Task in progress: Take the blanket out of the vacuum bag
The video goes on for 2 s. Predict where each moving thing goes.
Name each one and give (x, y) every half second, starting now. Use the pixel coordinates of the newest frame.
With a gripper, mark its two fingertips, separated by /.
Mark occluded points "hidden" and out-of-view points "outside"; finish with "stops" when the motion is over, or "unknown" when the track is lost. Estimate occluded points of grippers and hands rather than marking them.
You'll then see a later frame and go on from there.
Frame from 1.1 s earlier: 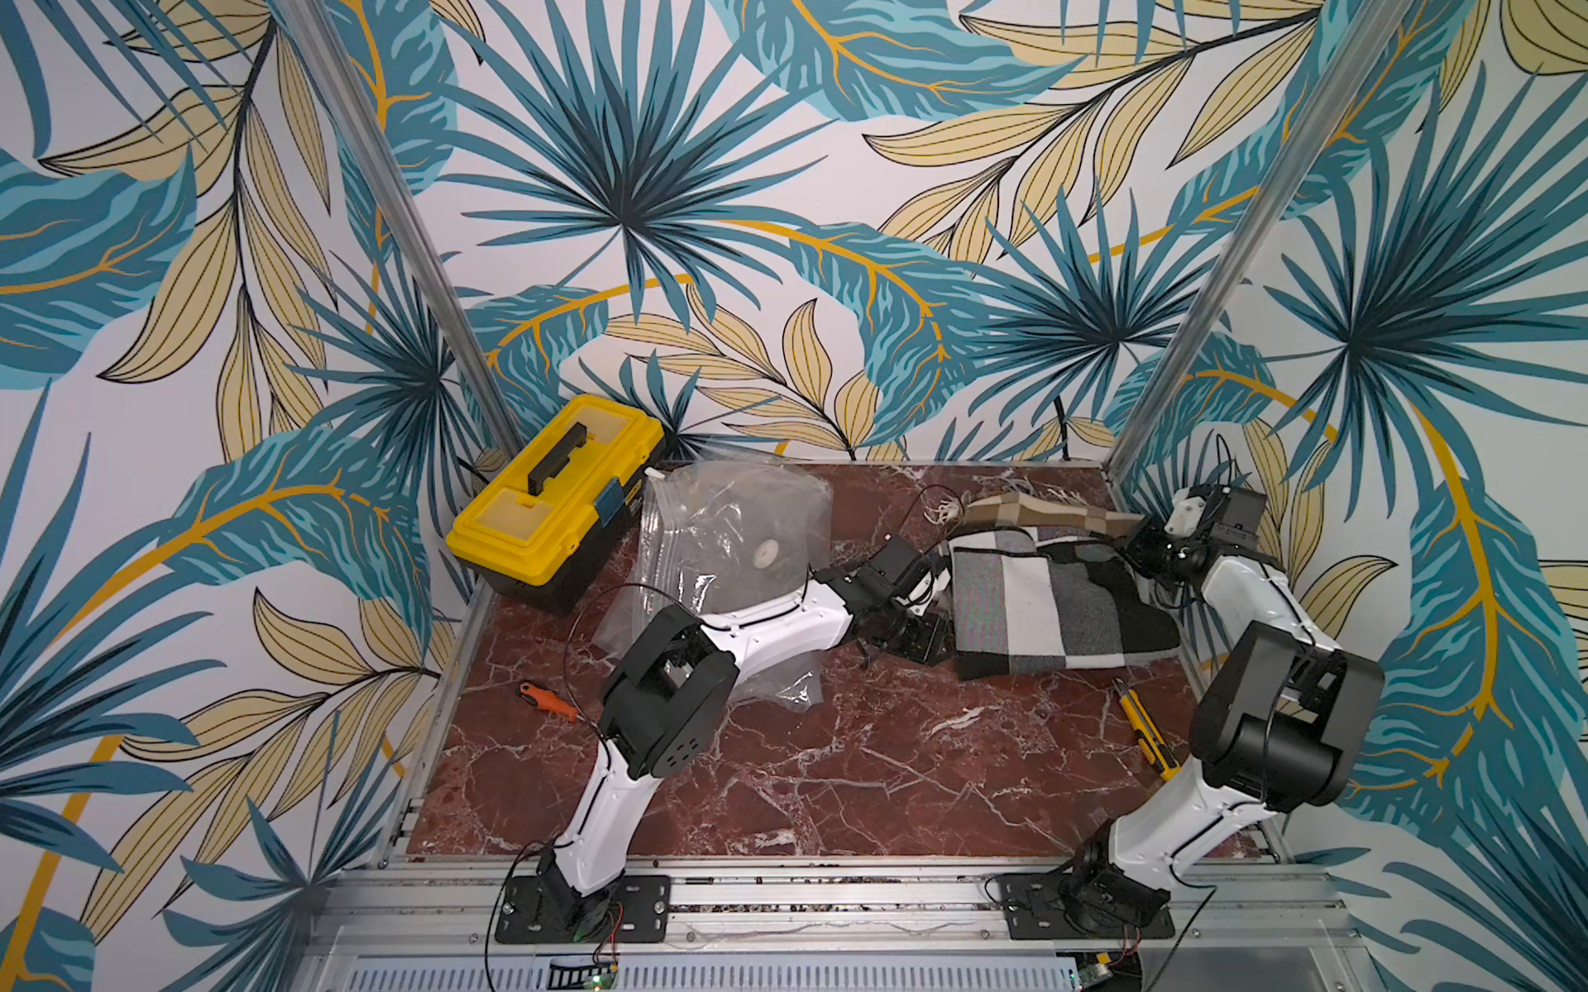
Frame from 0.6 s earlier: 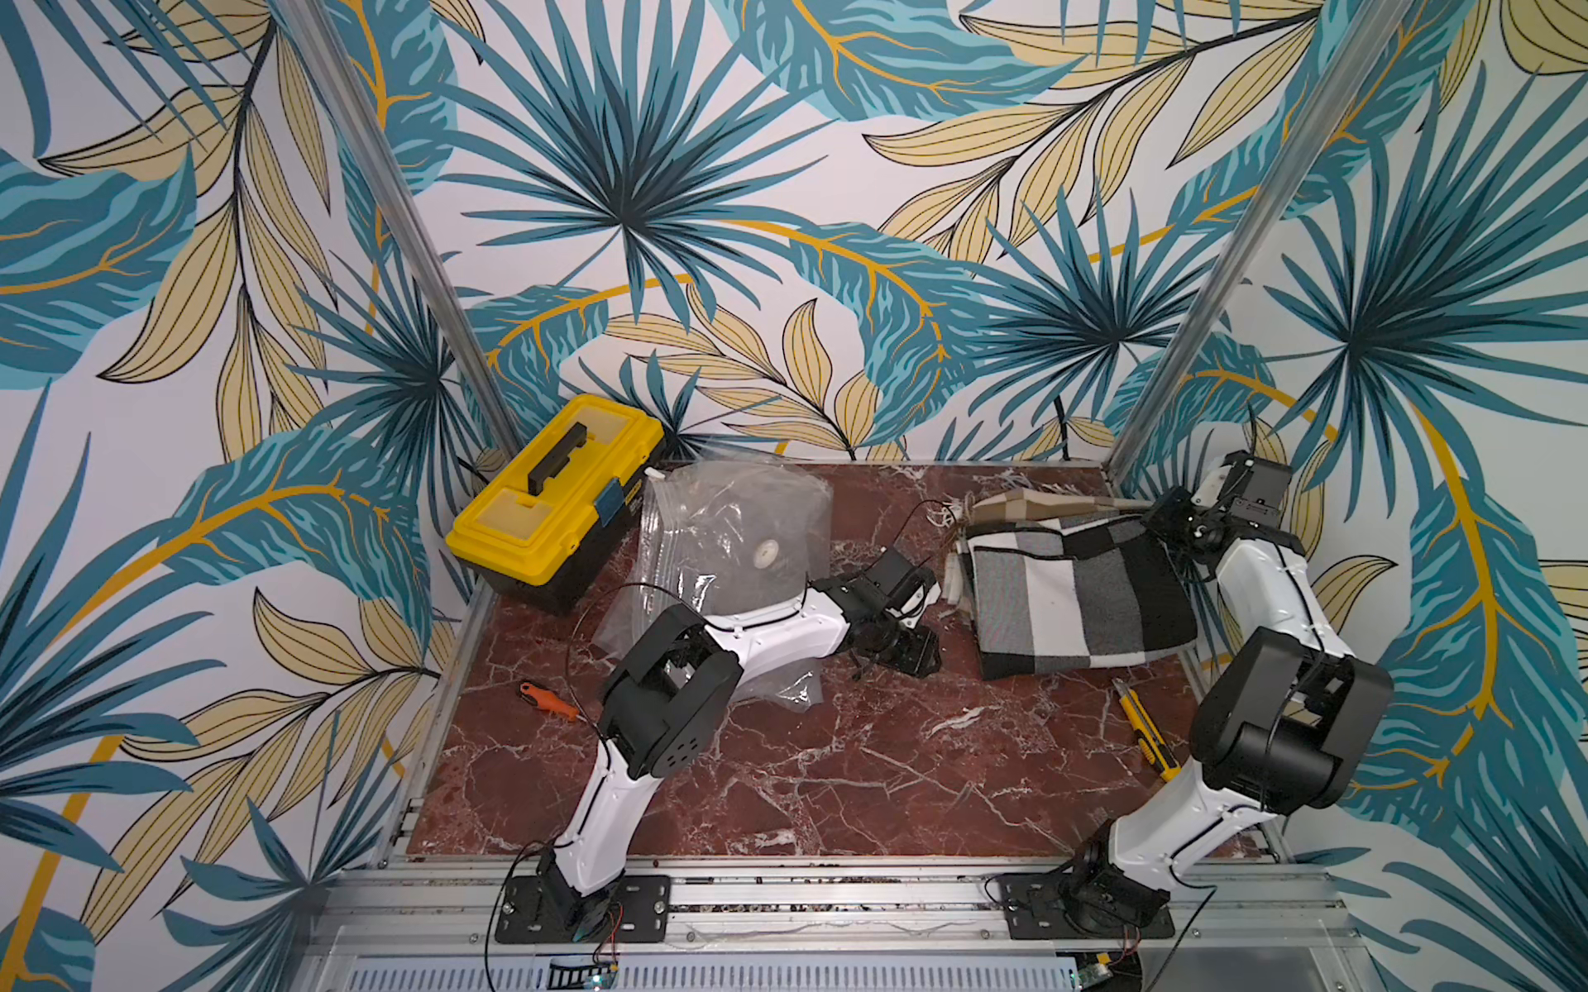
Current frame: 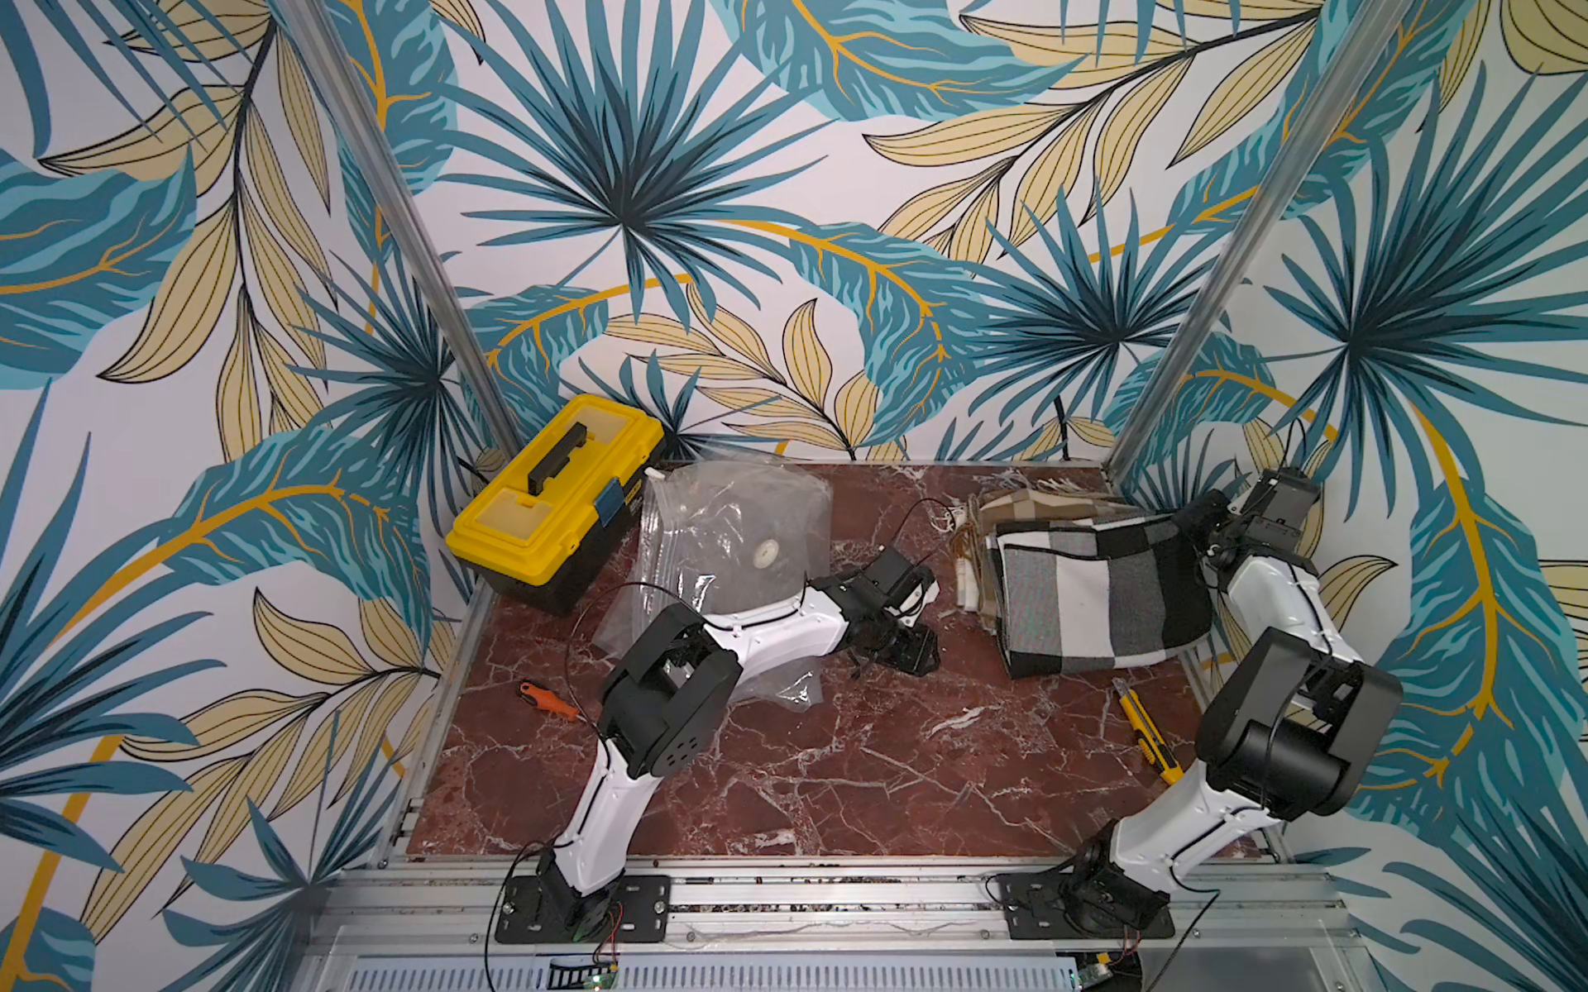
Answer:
robot's left gripper: (915, 659)/(939, 666) (905, 633)/(949, 651) (692, 577)/(753, 585) (602, 615)/(665, 610) (600, 595)/(660, 595)
robot's right gripper: (1195, 512)/(1196, 513) (1196, 502)/(1245, 545) (1077, 559)/(1119, 587) (999, 614)/(1048, 625) (1012, 585)/(1066, 593)

